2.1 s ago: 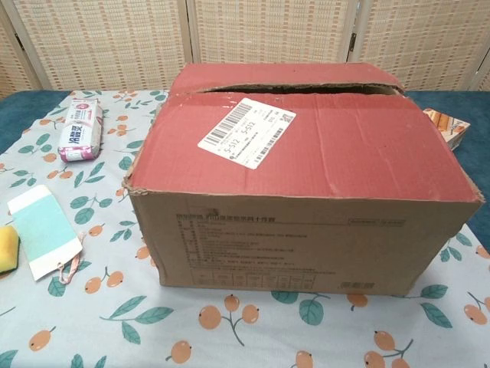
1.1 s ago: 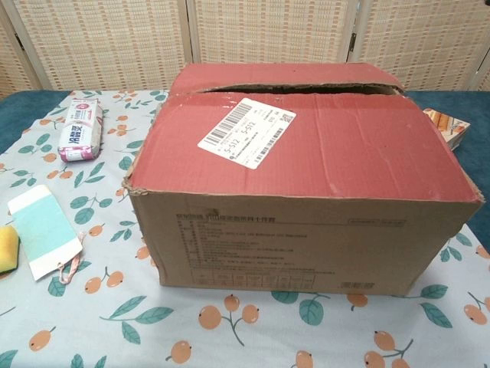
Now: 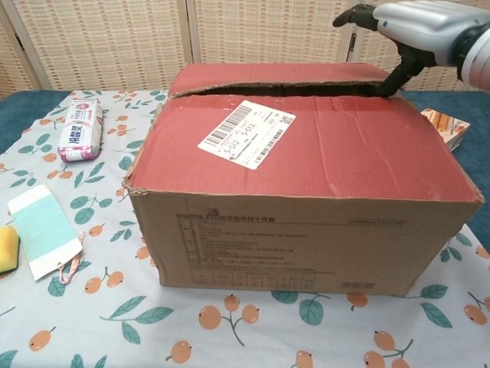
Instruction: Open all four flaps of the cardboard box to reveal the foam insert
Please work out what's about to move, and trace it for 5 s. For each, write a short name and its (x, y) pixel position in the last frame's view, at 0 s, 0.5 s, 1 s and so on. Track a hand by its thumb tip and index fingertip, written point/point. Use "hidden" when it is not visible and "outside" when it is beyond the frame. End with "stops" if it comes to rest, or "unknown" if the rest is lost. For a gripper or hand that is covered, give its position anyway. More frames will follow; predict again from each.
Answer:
cardboard box with red flaps: (296, 175) (293, 155) (293, 155) (294, 160) (296, 175) (296, 175) (296, 175) (296, 175) (298, 167) (294, 167) (289, 184)
right robot hand: (361, 90)/(334, 24) (345, 30)/(333, 0) outside outside (353, 16)/(344, 2) (400, 32)/(370, 11) (410, 46)/(366, 32) (415, 63)/(362, 52) (432, 47)/(375, 36) outside outside

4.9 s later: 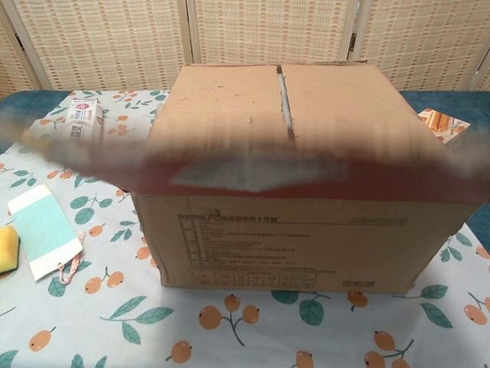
cardboard box with red flaps: (286, 173) (300, 225) (300, 225) (300, 225) (300, 225) (300, 225) (300, 225) (300, 225) (302, 223) (315, 213) (315, 216)
right robot hand: outside outside (439, 74)/(428, 13) (310, 107)/(325, 85) (268, 123)/(296, 103) (264, 134)/(290, 114) (266, 138)/(288, 123) (285, 123)/(305, 108) (318, 66)/(338, 55) (443, 2)/(452, 0) outside

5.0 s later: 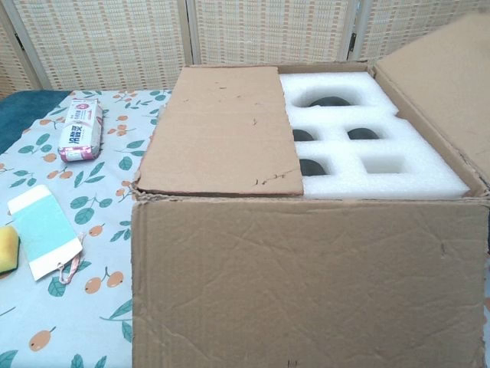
cardboard box with red flaps: (315, 216) (308, 227) (308, 227) (308, 227) (308, 227) (308, 227) (308, 227) (303, 225) (301, 223) (299, 219) (299, 219)
left robot hand: outside outside (32, 41)/(82, 52) (167, 35)/(200, 77) (255, 60)/(274, 100) (287, 78)/(296, 116) (282, 81)/(289, 110) (272, 69)/(278, 95) (260, 24)/(266, 54) (228, 0)/(238, 19) (170, 0)/(183, 2)

